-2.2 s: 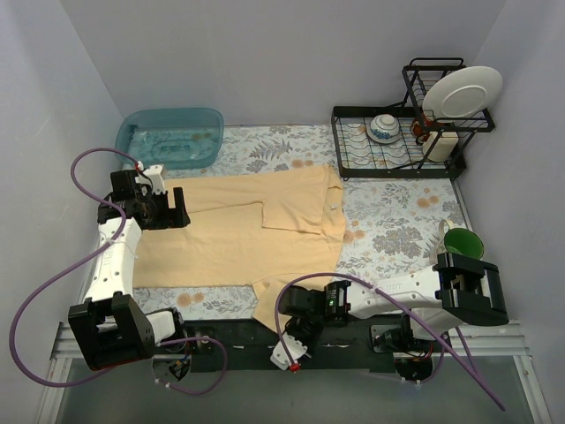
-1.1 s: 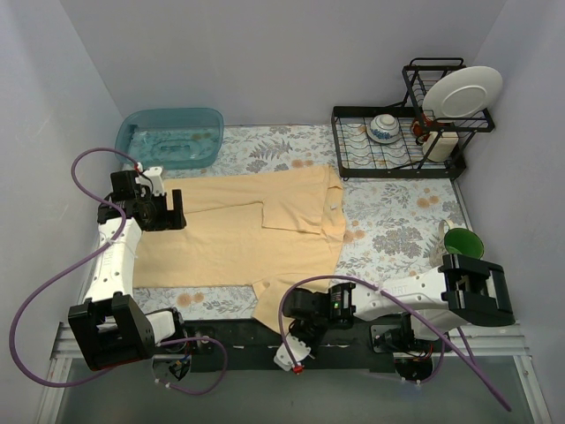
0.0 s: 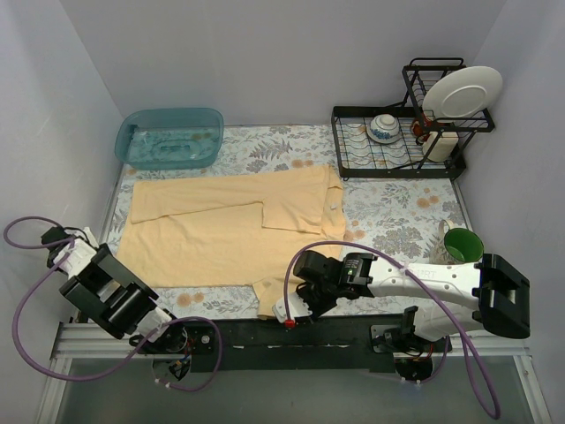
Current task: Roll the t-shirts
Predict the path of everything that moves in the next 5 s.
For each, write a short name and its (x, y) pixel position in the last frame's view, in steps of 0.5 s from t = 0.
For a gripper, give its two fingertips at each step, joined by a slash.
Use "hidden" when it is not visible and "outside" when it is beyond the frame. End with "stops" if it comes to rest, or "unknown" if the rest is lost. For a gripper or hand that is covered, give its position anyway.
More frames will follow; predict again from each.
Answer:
pale yellow t-shirt: (242, 233) (242, 233) (242, 233) (242, 227) (244, 212) (241, 211) (240, 215) (242, 213) (242, 210) stops
robot's left gripper: (99, 289)/(117, 280) (106, 289)/(116, 284) (112, 285)/(114, 284) (109, 270)/(111, 269) (124, 237)/(126, 237) (107, 219)/(110, 219) (114, 232)/(117, 232) (119, 223)/(121, 223) (125, 217)/(127, 217) (123, 213)/(125, 213) (123, 211)/(125, 211)
robot's right gripper: (308, 308)/(308, 308) (308, 307)/(308, 307) (312, 291)/(312, 291) (325, 250)/(325, 250) (341, 202)/(341, 202) (313, 197)/(313, 197) (312, 220)/(312, 220) (320, 200)/(320, 200) (318, 179)/(318, 179) (314, 170)/(314, 170) (316, 164)/(316, 164)

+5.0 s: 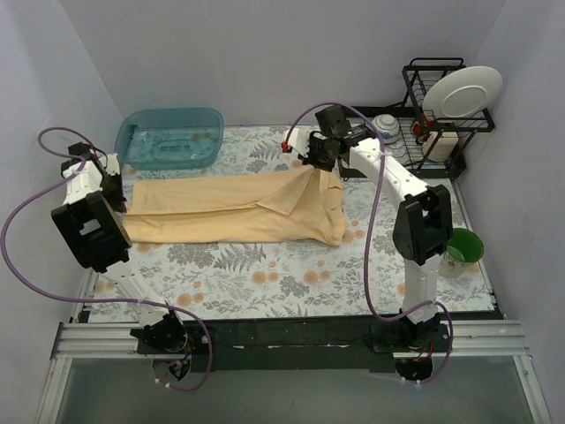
robot's left gripper: (123, 211)/(125, 211) (126, 209)/(128, 208) (124, 206)/(127, 205) (115, 195)/(133, 192) (143, 214)/(160, 212) (239, 189)/(255, 199) (273, 199)/(286, 210) (275, 201)/(288, 214) (279, 201)/(286, 210) (283, 210)/(292, 221) (284, 213)/(291, 221)
robot's right gripper: (316, 165)/(316, 165) (315, 168)/(315, 168) (314, 165)/(314, 165) (318, 169)/(322, 160) (341, 212)/(347, 203) (331, 212)/(337, 203) (350, 203)/(358, 196) (349, 206)/(356, 200) (348, 209)/(356, 204) stops

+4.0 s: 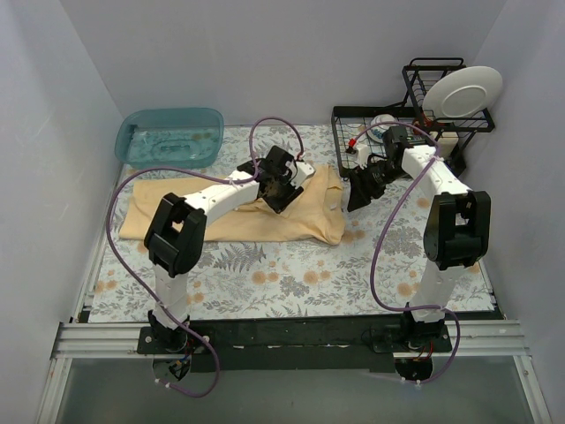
robot's left gripper: (278, 202)/(285, 210) (283, 209)/(292, 221) (283, 214)/(291, 222) (280, 209)/(286, 215) (285, 209)/(290, 212) (285, 209)/(290, 214) (286, 212)/(288, 215) (279, 186)/(281, 187) (257, 173)/(264, 177) (231, 173)/(246, 181) (188, 231)/(204, 237)
robot's right gripper: (348, 209)/(356, 204) (348, 210)/(355, 204) (348, 210)/(355, 205) (348, 210)/(355, 205) (348, 210)/(355, 205) (348, 210)/(355, 205) (348, 210)/(355, 205) (348, 210)/(355, 204) (347, 210)/(354, 205) (345, 220)/(349, 211) (328, 241)/(332, 236)

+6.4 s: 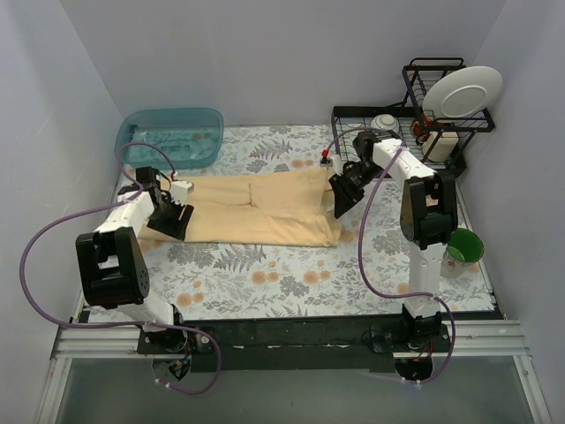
pale yellow t-shirt: (240, 208) (237, 209) (234, 211) (232, 210) (230, 210) (228, 212) (227, 214) (227, 214) (226, 214) (222, 211) (219, 208)
robot's left gripper: (167, 232)/(184, 238) (156, 229)/(170, 234) (156, 250)/(169, 254) (153, 256)/(172, 263) (176, 221)/(192, 222) (172, 259)/(184, 262) (162, 270)/(179, 278) (174, 272)/(181, 277) (198, 287)/(199, 288) (211, 273)/(216, 282) (203, 261)/(211, 271)
robot's right gripper: (335, 217)/(337, 215) (312, 194)/(314, 190) (310, 190)/(310, 188) (288, 172)/(289, 168) (310, 164)/(313, 157) (314, 195)/(316, 190) (311, 200)/(313, 195) (310, 201)/(311, 195) (307, 199)/(307, 197) (301, 173)/(301, 173) (315, 144)/(317, 141)

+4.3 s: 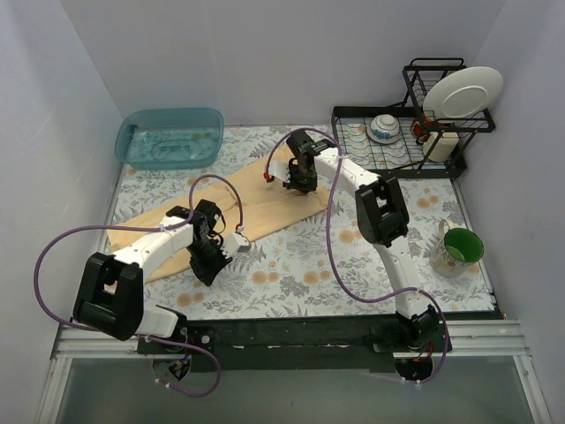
pale yellow t-shirt: (223, 213) (220, 208) (218, 209) (217, 210) (221, 215) (232, 225) (242, 237) (249, 240) (253, 236) (256, 232) (260, 228)
robot's left gripper: (210, 283)/(211, 285) (205, 260)/(213, 272) (206, 267)/(207, 269) (210, 251)/(217, 260) (209, 253)/(211, 255) (233, 269)/(233, 270) (277, 279)/(280, 287) (255, 194)/(269, 201) (242, 207)/(254, 209) (251, 205)/(261, 206) (256, 195)/(269, 196)
robot's right gripper: (306, 192)/(306, 191) (307, 156)/(308, 155) (317, 160)/(319, 157) (316, 172)/(318, 170) (317, 174)/(318, 171) (312, 181)/(313, 179) (305, 173)/(305, 171) (310, 161)/(316, 153) (301, 187)/(309, 183) (302, 170)/(305, 169) (312, 143)/(314, 143)

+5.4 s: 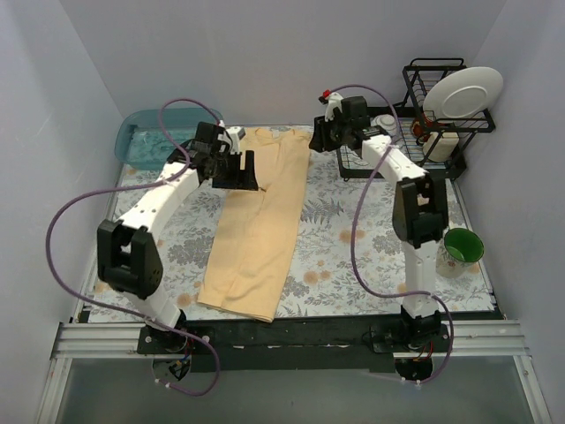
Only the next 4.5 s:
robot's left gripper: (237, 187)/(257, 188) (246, 257)/(259, 253) (260, 284)/(272, 281) (282, 296)/(297, 292) (245, 284)/(268, 277) (222, 313)/(242, 305) (226, 319)/(241, 314) (228, 318)/(240, 314) (234, 317)/(236, 316) (237, 310)/(239, 310)
robot's right gripper: (309, 146)/(317, 144) (307, 245)/(315, 240) (322, 233)/(331, 230) (330, 227)/(340, 224) (321, 280)/(329, 278) (316, 316)/(323, 316) (306, 326)/(316, 326) (303, 327)/(312, 328) (303, 324)/(304, 324) (305, 314)/(305, 314)

